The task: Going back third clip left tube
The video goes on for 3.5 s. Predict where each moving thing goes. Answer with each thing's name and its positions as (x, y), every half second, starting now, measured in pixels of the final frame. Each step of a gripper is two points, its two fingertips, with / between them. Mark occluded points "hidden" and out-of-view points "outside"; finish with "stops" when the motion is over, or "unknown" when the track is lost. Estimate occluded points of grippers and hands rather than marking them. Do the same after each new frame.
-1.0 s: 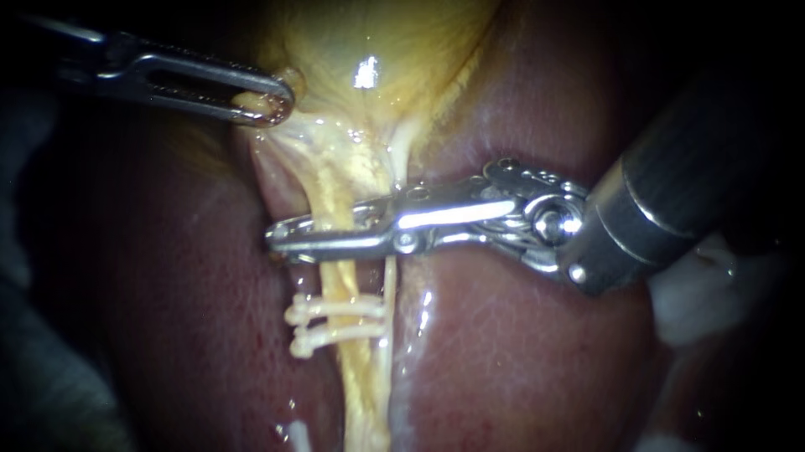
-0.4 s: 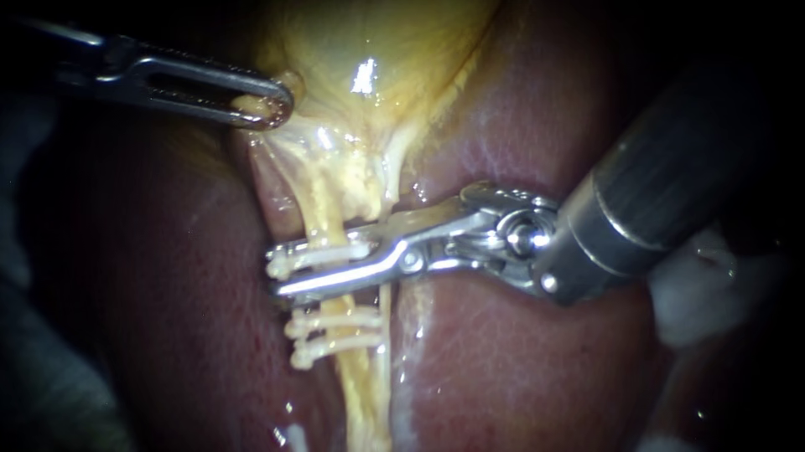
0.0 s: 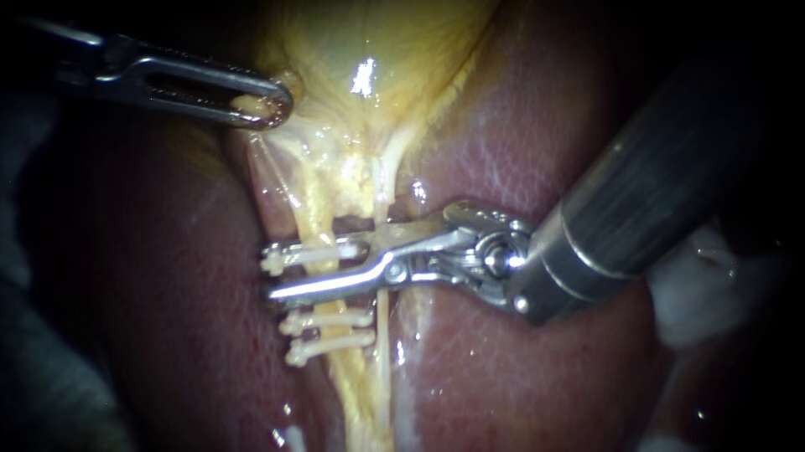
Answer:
white plastic clip: (309, 256) (326, 253) (309, 252) (303, 252) (301, 251) (304, 253) (315, 263) (327, 275)
white plastic clip: (327, 320) (334, 316) (323, 314) (317, 314) (316, 314) (319, 315) (330, 323) (343, 333)
white plastic clip: (330, 345) (336, 342) (326, 340) (322, 339) (321, 339) (322, 341) (334, 348) (348, 357)
yellow-green gallbladder: (374, 63) (373, 65) (372, 63) (371, 63) (369, 63) (371, 64) (381, 70) (392, 75)
thick yellowish tube: (330, 299) (341, 297) (323, 294) (317, 294) (316, 294) (318, 295) (330, 303) (345, 311)
left gripper: (289, 108)/(288, 94) (289, 113)/(288, 99) (287, 107)/(286, 93) (284, 106)/(283, 92) (281, 106)/(280, 93) (285, 109)/(284, 95) (309, 122)/(307, 109) (336, 138)/(335, 124)
right gripper: (267, 249)/(269, 295) (280, 244)/(283, 293) (295, 246)/(297, 291) (351, 256)/(350, 325) (427, 235)/(430, 315) (470, 222)/(473, 307) (481, 218)/(485, 304) (485, 218)/(491, 304)

